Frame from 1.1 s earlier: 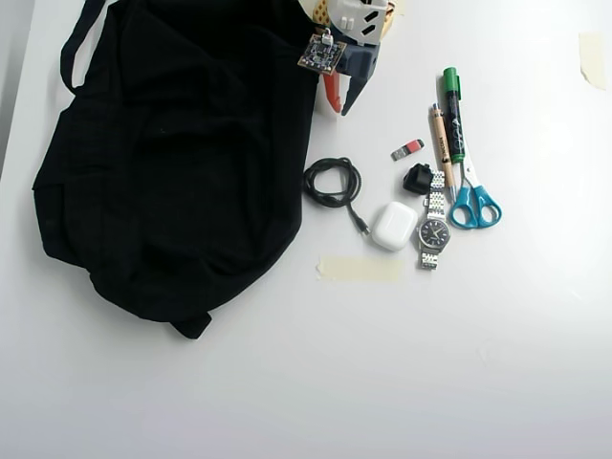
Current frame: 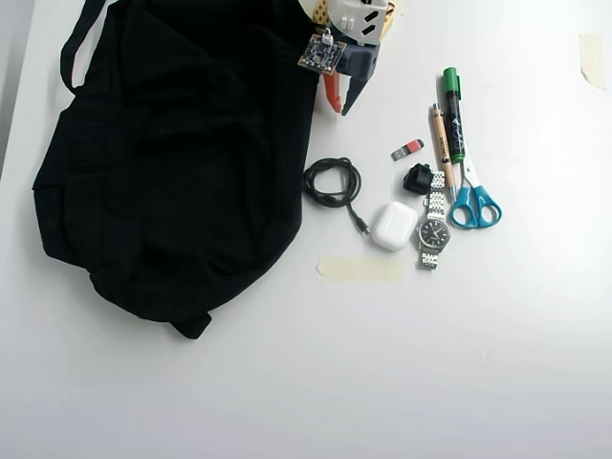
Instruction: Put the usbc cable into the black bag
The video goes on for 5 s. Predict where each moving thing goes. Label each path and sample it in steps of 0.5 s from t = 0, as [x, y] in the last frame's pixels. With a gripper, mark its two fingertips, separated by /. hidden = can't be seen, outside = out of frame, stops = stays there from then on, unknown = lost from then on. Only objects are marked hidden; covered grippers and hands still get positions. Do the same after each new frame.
coiled black USB-C cable: [335, 187] [335, 187] [335, 187] [335, 187] [335, 187] [335, 187] [335, 187] [335, 189] [339, 199] [356, 217] [359, 205]
orange and grey gripper: [338, 112]/[343, 115] [337, 120]/[341, 124] [342, 137]/[348, 139] [343, 138]/[353, 147] [344, 139]/[358, 155] [344, 140]/[363, 163] [322, 141]/[343, 169] [307, 149]/[329, 179] [321, 178]/[339, 199] [331, 198]/[337, 207] [327, 191]/[335, 198]

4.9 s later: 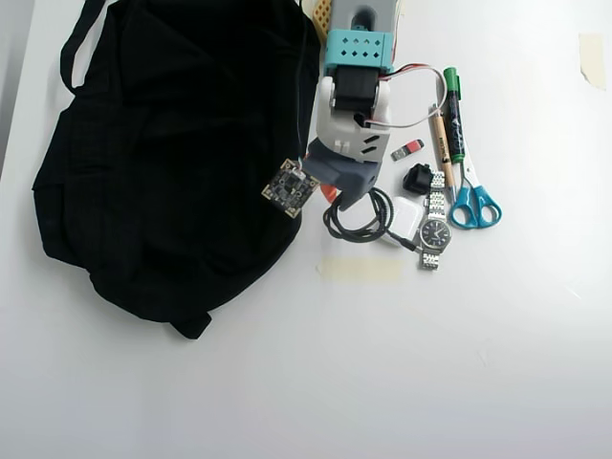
coiled black USB-C cable: [362, 217] [344, 156] [268, 99] [209, 118] stops
orange and grey gripper: [334, 204]/[340, 210] [300, 141]/[311, 148] [241, 70]/[249, 82] [202, 56]/[216, 93] [332, 105]/[338, 108] [319, 111]/[326, 115] stops

